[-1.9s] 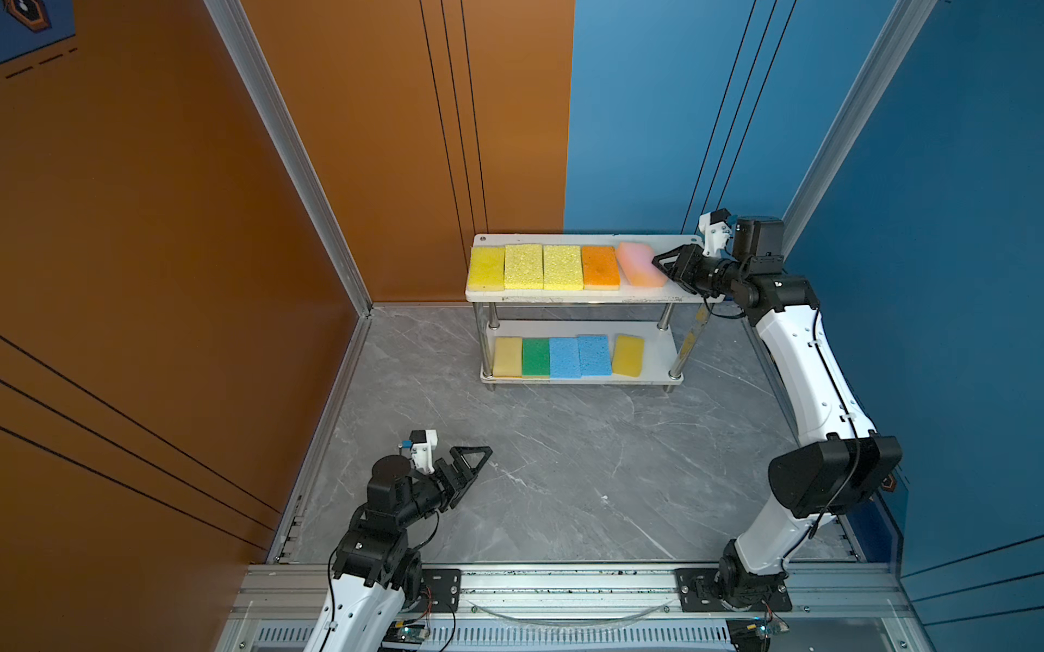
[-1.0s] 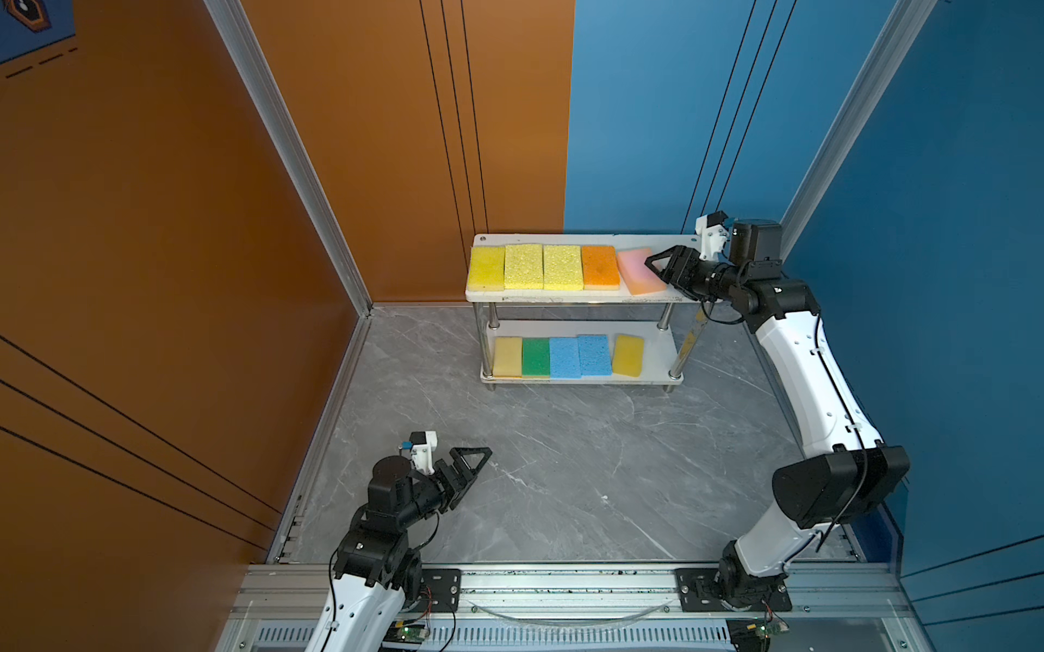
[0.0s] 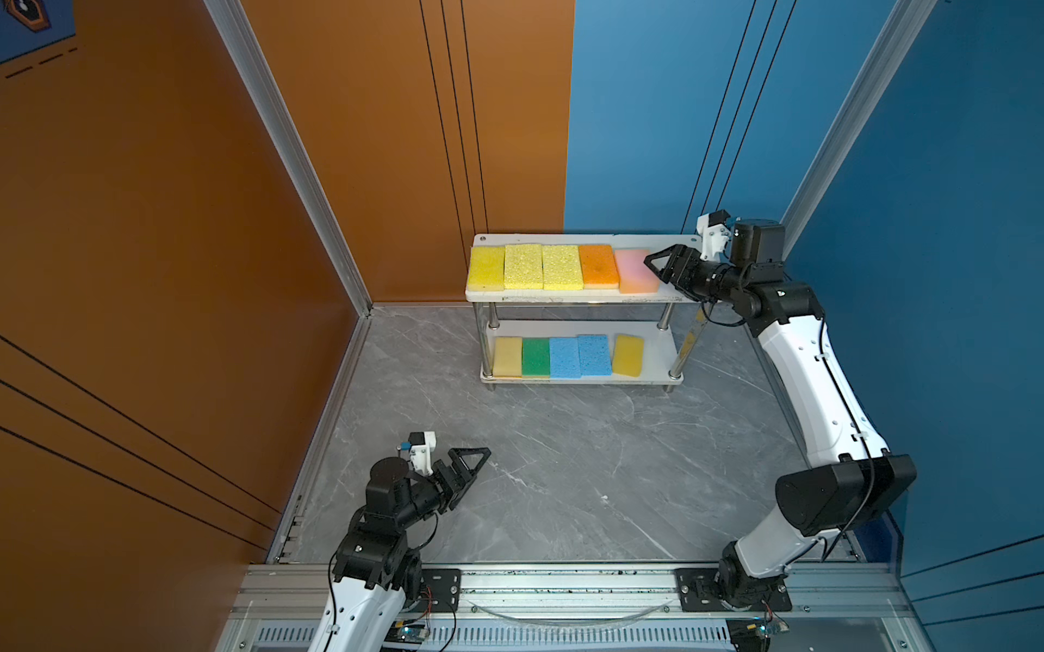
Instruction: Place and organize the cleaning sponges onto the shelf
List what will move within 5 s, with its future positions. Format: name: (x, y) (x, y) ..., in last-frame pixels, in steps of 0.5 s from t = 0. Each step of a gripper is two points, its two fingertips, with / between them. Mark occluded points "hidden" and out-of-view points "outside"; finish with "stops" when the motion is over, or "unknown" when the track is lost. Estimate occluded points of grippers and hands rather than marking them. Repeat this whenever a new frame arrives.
robot's left gripper: (475, 474)/(489, 452) (475, 474)/(488, 451) (473, 463)/(488, 442) (463, 454)/(485, 438) (450, 454)/(478, 440) (444, 456)/(472, 445) (431, 430)/(465, 420) (436, 355)/(480, 358) (418, 367)/(464, 376) (401, 385)/(446, 386) (399, 388)/(442, 387)
robot's right gripper: (647, 259)/(666, 272) (669, 258)/(688, 272) (680, 274)/(698, 288) (678, 292)/(697, 306) (664, 317)/(682, 330) (627, 358)/(650, 366) (633, 383)/(666, 379) (666, 353)/(704, 352) (696, 374)/(738, 377) (692, 395)/(733, 400) (679, 395)/(717, 398)

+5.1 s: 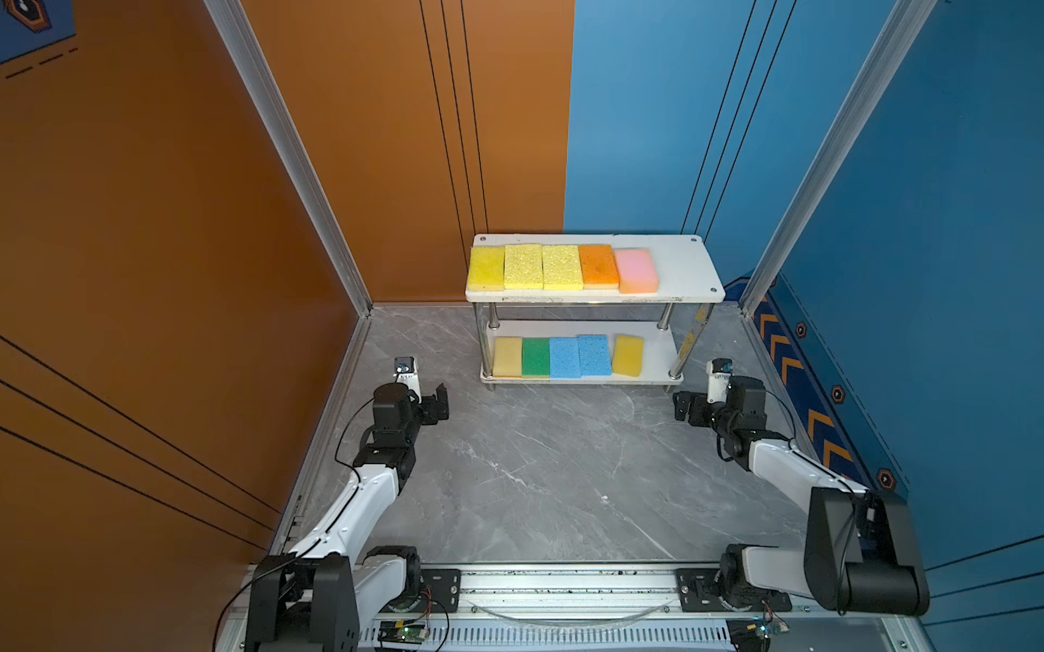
robot's left gripper: (399, 387)/(442, 385) (399, 374)/(440, 372) (403, 375)/(442, 372) (404, 391)/(442, 387) (412, 389)/(450, 387) (422, 393)/(460, 397) (405, 395)/(445, 392) stops
robot's right gripper: (674, 396)/(712, 399) (665, 384)/(702, 385) (664, 384)/(701, 386) (663, 381)/(700, 381) (660, 381)/(696, 380) (660, 383)/(696, 383) (663, 386)/(700, 385) (665, 390)/(702, 389) stops

